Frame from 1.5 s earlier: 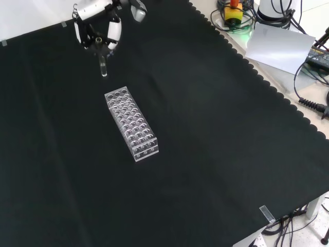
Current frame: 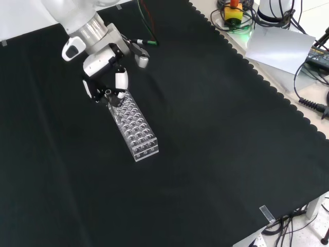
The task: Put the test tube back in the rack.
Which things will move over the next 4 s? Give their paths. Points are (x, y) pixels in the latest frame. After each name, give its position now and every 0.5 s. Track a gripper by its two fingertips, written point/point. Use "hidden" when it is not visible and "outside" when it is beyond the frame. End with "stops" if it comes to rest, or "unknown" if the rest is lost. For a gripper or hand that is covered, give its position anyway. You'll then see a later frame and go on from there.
clear test tube: (114, 108) (119, 110) (121, 112) (121, 113) (122, 115) (124, 119) (127, 123) (127, 125) (126, 126)
black and white robot gripper: (106, 103)/(117, 102) (111, 106)/(122, 105) (113, 108)/(124, 107) (113, 110)/(124, 109) (114, 112)/(125, 111) (116, 115)/(127, 114) (120, 120)/(130, 119) (119, 121)/(130, 118) (116, 121)/(130, 116)

